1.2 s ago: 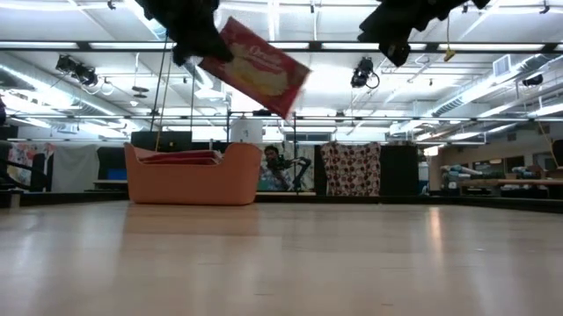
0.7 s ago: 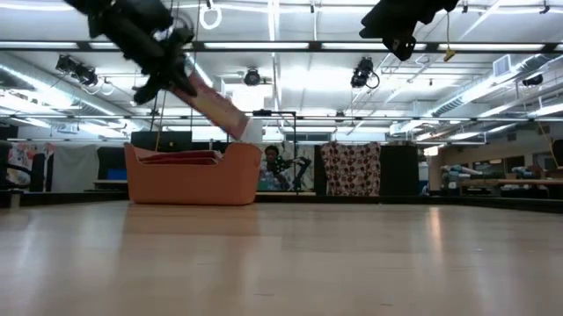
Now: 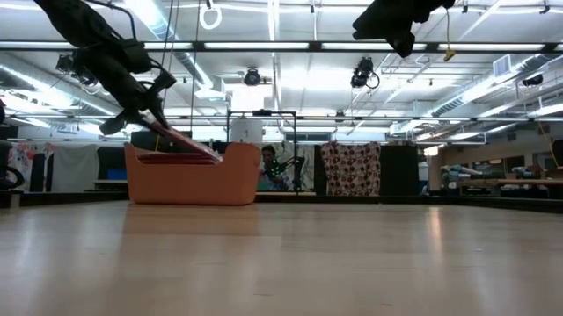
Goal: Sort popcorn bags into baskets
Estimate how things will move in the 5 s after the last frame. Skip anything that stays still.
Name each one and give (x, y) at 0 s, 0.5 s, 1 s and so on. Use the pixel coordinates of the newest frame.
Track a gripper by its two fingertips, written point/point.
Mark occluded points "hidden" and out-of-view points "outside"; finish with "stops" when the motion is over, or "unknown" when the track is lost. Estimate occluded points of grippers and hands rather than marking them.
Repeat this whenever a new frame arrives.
red popcorn bag: (186, 143) (188, 146) (190, 154) stops
robot's left gripper: (166, 135)/(171, 131) (160, 134)/(172, 127) (176, 121)/(185, 112) (192, 55)/(196, 44) (184, 61)/(187, 47) (184, 81)/(188, 66) (179, 108)/(183, 92) (178, 112)/(181, 96) (167, 131)/(172, 115) (153, 150)/(160, 135) (154, 145)/(160, 130)
robot's right gripper: (354, 28)/(355, 37) (352, 25)/(353, 35) (353, 24)/(353, 34) (372, 34)/(371, 43) (389, 40)/(388, 51) (415, 55)/(414, 67) (427, 44)/(425, 56) (431, 63)/(429, 74) (430, 75)/(428, 87) (429, 76)/(427, 87) (432, 69)/(429, 81)

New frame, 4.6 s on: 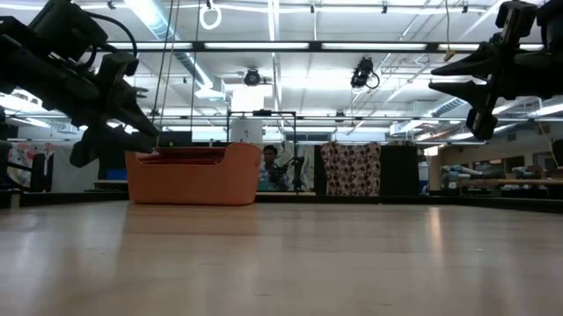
robot's left gripper: (153, 150)/(160, 135) (155, 136)/(161, 120) (153, 129)/(156, 112) (153, 107)/(154, 88) (153, 97)/(152, 78) (153, 97)/(151, 81) (155, 87)/(150, 84) stops
robot's right gripper: (429, 75)/(427, 87) (435, 60)/(432, 72) (438, 44)/(434, 57) (438, 44)/(434, 57) (436, 49)/(433, 61) (436, 81)/(434, 93) (436, 81)/(434, 93) (436, 81)/(434, 93) (437, 88)/(433, 87) stops

